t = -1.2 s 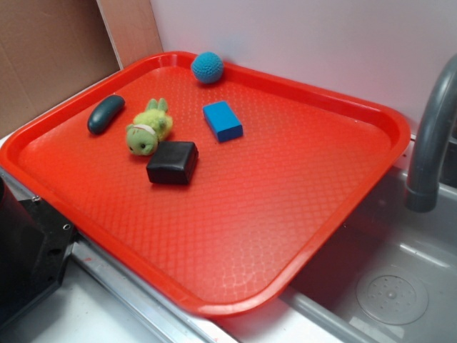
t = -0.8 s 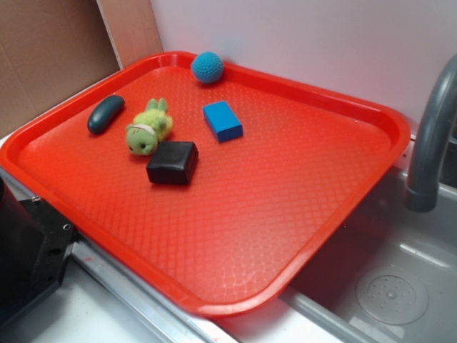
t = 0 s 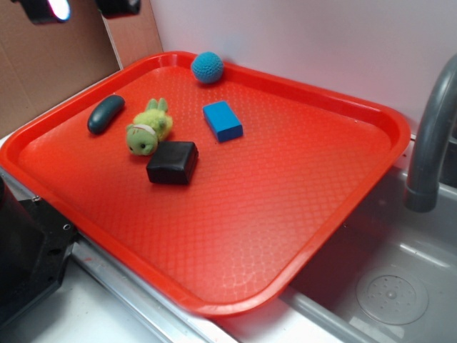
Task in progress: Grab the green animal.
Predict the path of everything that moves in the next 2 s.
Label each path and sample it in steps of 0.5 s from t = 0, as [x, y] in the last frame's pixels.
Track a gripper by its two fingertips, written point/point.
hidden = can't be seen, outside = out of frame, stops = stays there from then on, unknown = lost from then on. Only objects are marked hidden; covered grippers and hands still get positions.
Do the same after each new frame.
green plush animal: [149, 129] [149, 130] [147, 130] [145, 131] [134, 98]
robot's right gripper: [71, 24]/[128, 19] [128, 86]/[180, 85] [136, 120]/[185, 124] [143, 140]/[182, 144] [143, 119]/[172, 123]

